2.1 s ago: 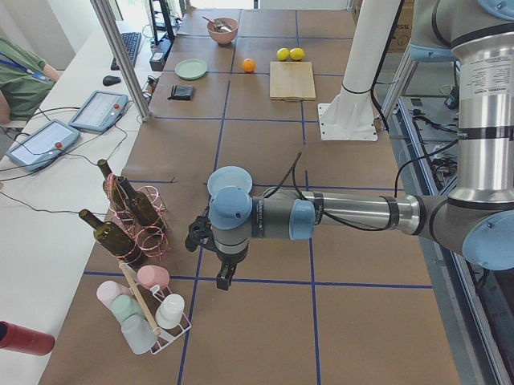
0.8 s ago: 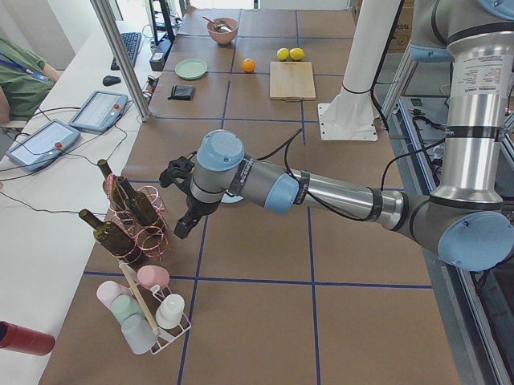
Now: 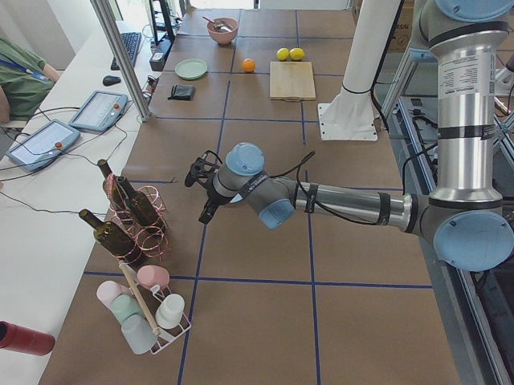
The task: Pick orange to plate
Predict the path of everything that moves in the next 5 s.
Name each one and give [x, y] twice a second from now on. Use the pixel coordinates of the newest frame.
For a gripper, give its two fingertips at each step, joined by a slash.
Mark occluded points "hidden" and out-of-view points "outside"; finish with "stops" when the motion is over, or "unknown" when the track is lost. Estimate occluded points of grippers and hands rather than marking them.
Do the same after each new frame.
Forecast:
light blue plate: [230, 184] [230, 184] [230, 184] [230, 184] [230, 184] [225, 159] [225, 134] [239, 117] [242, 117] [246, 118] [247, 118]
robot's left gripper: [202, 219]/[214, 197] [217, 206]/[219, 192] [224, 202]/[224, 191] [226, 205]/[226, 195] [228, 205]/[228, 197] [226, 183]/[226, 183] [223, 141]/[223, 141] [239, 130]/[239, 130] [244, 132]/[244, 131] [239, 134]/[242, 124] [205, 151]/[216, 137]

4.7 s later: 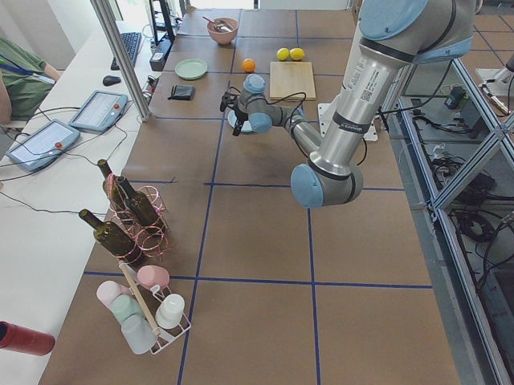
orange: [249, 66] [249, 66] [249, 66] [249, 66] [249, 66] [249, 66] [249, 66] [249, 66] [247, 72] [246, 83] [248, 96]
robot's left gripper: [231, 137]/[236, 125] [196, 165]/[207, 148] [200, 225]/[210, 202] [222, 275]/[229, 246] [233, 280]/[239, 251] stops
robot's right gripper: [257, 9]/[253, 3] [255, 12]/[251, 6] [248, 21]/[244, 15] [243, 33]/[240, 26] [245, 52]/[242, 44] [245, 67]/[244, 59] [248, 72]/[245, 63] [248, 73]/[246, 66] [245, 76]/[244, 68] [241, 98]/[242, 90] [241, 116]/[243, 106]

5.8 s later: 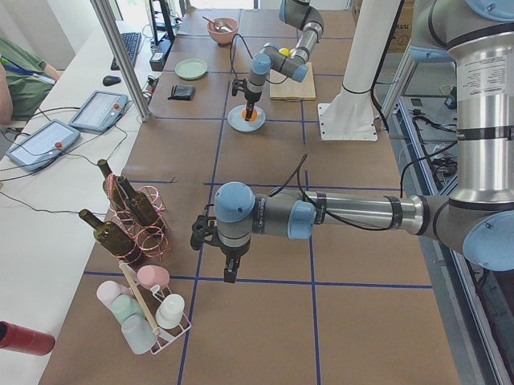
robot's left gripper: [232, 277]/[238, 248] [232, 276]/[238, 247] [232, 277]/[239, 248] [235, 279]/[241, 250] [238, 280]/[244, 252] [239, 282]/[245, 253] [242, 283]/[247, 254] stops
robot's right gripper: [246, 121]/[247, 111] [245, 121]/[247, 109] [233, 98]/[234, 88] [224, 49]/[221, 41] [233, 12]/[228, 5] [254, 6]/outside [263, 7]/[261, 1] [268, 10]/[267, 3] stops

